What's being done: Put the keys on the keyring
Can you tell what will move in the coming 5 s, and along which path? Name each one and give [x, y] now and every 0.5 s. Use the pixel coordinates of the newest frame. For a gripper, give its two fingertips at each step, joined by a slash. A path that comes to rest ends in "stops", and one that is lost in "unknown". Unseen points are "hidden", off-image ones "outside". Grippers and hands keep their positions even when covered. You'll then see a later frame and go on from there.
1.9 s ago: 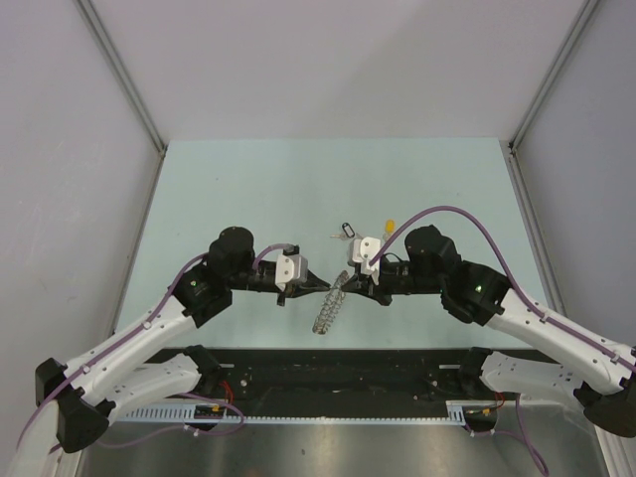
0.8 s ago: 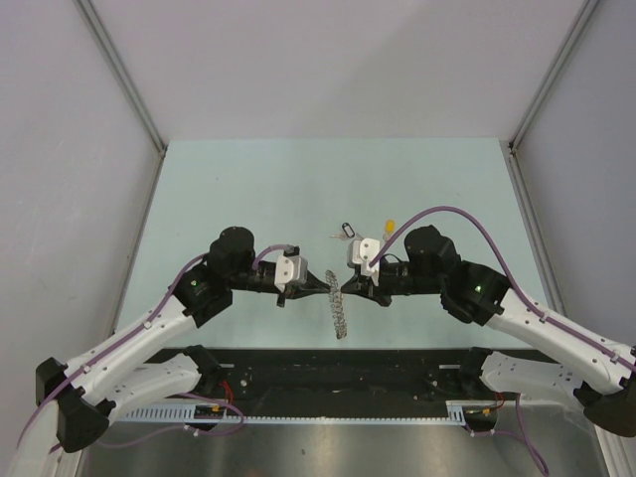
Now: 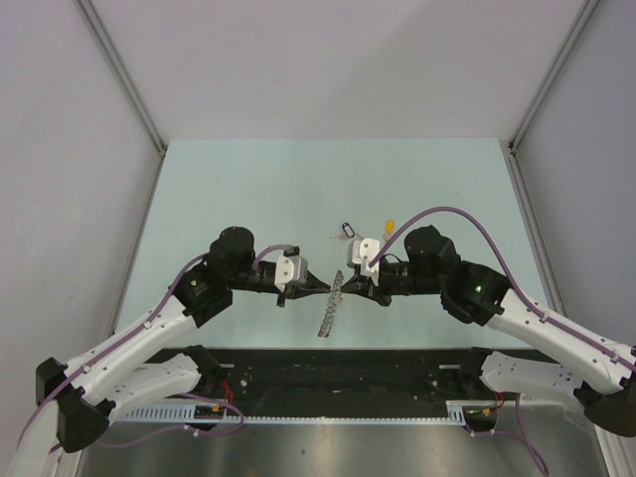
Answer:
metal disc with keyrings: [331, 304] [332, 303] [334, 304] [335, 304] [333, 303] [335, 302] [336, 300] [337, 299] [317, 288] [279, 275] [271, 276]
key with yellow tag: [342, 293] [343, 294] [344, 293] [342, 294] [342, 293] [342, 292] [344, 289] [350, 284] [357, 289] [355, 299] [332, 301]
robot's left gripper: [330, 290]/[330, 290] [330, 290]/[330, 290] [330, 290]/[330, 290] [330, 290]/[330, 290] [331, 290]/[331, 290] [332, 288]/[332, 288] [334, 286]/[334, 286] [337, 289]/[337, 289] [320, 271]/[320, 271] [279, 259]/[279, 259] [271, 257]/[271, 257]
robot's right gripper: [341, 289]/[341, 289] [343, 288]/[343, 288] [343, 289]/[343, 289] [342, 289]/[342, 289] [341, 291]/[341, 291] [340, 291]/[340, 291] [341, 282]/[341, 282] [338, 276]/[338, 276] [360, 273]/[360, 273] [348, 293]/[348, 293] [321, 293]/[321, 293]

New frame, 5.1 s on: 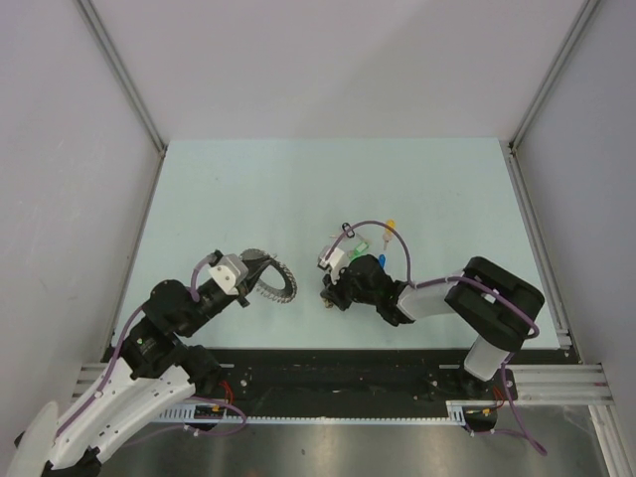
metal disc with keyrings: [269, 276] [279, 275] [277, 270] [277, 270] [272, 272] [268, 275] [271, 278] [286, 283] [306, 285] [317, 285] [325, 290]
key with yellow tag: [328, 301] [331, 300] [332, 299] [332, 299] [331, 301] [329, 304] [324, 295] [329, 278] [343, 272] [337, 272] [334, 276]
robot's left gripper: [271, 257]/[271, 257] [270, 257]/[270, 257] [264, 254]/[264, 254] [265, 255]/[265, 255] [265, 256]/[265, 256] [264, 256]/[264, 256] [266, 257]/[266, 257] [281, 264]/[281, 264] [310, 269]/[310, 269] [316, 267]/[316, 267] [318, 273]/[318, 273]
robot's right gripper: [321, 293]/[321, 293] [318, 287]/[330, 274] [323, 287]/[334, 281] [324, 295]/[329, 293] [325, 299]/[329, 297] [323, 300]/[324, 300] [323, 295]/[323, 295] [330, 269]/[330, 269] [342, 262]/[342, 262] [337, 266]/[337, 266] [333, 271]/[333, 271]

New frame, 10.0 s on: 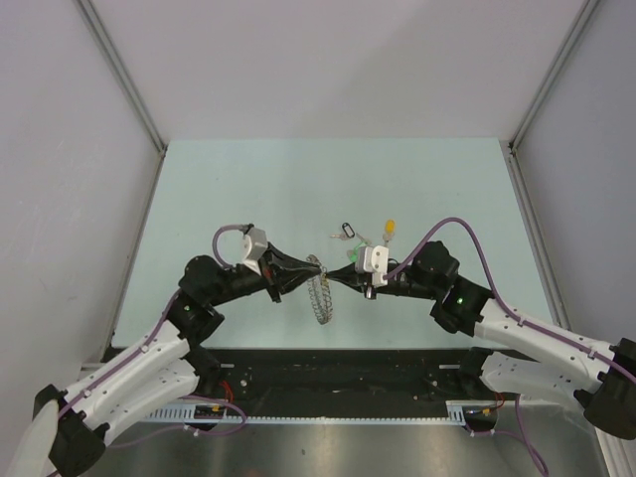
metal disc with keyrings: [319, 289] [327, 306] [327, 315] [329, 314] [327, 310] [327, 310] [329, 314] stops
key with yellow tag: [325, 281] [331, 289] [337, 300] [337, 300] [335, 297] [334, 296] [333, 298] stops
robot's left gripper: [320, 267]/[320, 267] [313, 265]/[317, 278] [325, 283]/[325, 297] [326, 295]/[326, 299] [324, 294]/[324, 294] [323, 277]/[323, 277] [316, 271]/[318, 278] [324, 281]/[326, 297] [325, 298]/[325, 305] [328, 302]/[328, 305] [325, 300]/[325, 300]
robot's right gripper: [325, 275]/[325, 275] [328, 285]/[328, 285] [330, 293]/[330, 293] [329, 295]/[329, 295] [333, 292]/[333, 292] [329, 287]/[329, 287] [328, 290]/[328, 290] [330, 297]/[330, 297] stops

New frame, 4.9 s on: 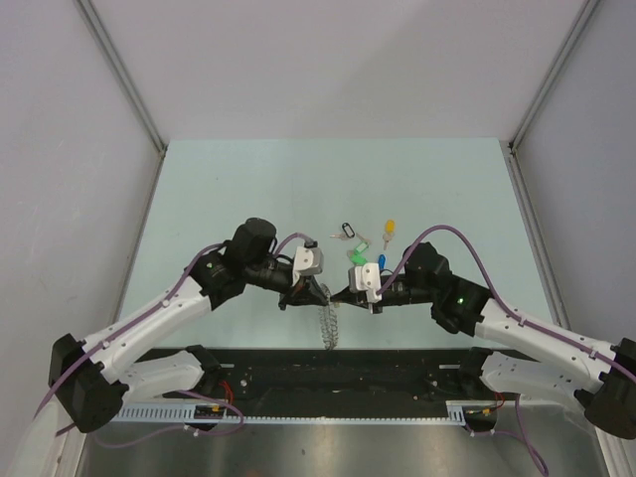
metal disc with keyrings: [328, 317] [328, 312] [332, 315] [328, 305] [322, 291] [303, 247] [293, 270] [298, 278] stops
key with yellow tag: [335, 303] [333, 300] [336, 298] [331, 294] [319, 277] [300, 242] [298, 287] [307, 312] stops
robot's left gripper: [327, 303]/[327, 303] [325, 294]/[325, 294] [323, 278]/[325, 287] [290, 250]/[308, 284] [235, 240]/[269, 256] [206, 244]/[244, 250] [192, 245]/[230, 245] [194, 244]/[231, 244] [202, 243]/[238, 245] stops
robot's right gripper: [331, 298]/[331, 298] [334, 296]/[334, 296] [335, 295]/[335, 295] [329, 288]/[329, 288] [317, 262]/[317, 262] [298, 221]/[298, 221] [293, 275]/[293, 275] [306, 315]/[309, 306] [328, 295]/[339, 287] [324, 295]/[333, 293] [320, 292]/[326, 291]

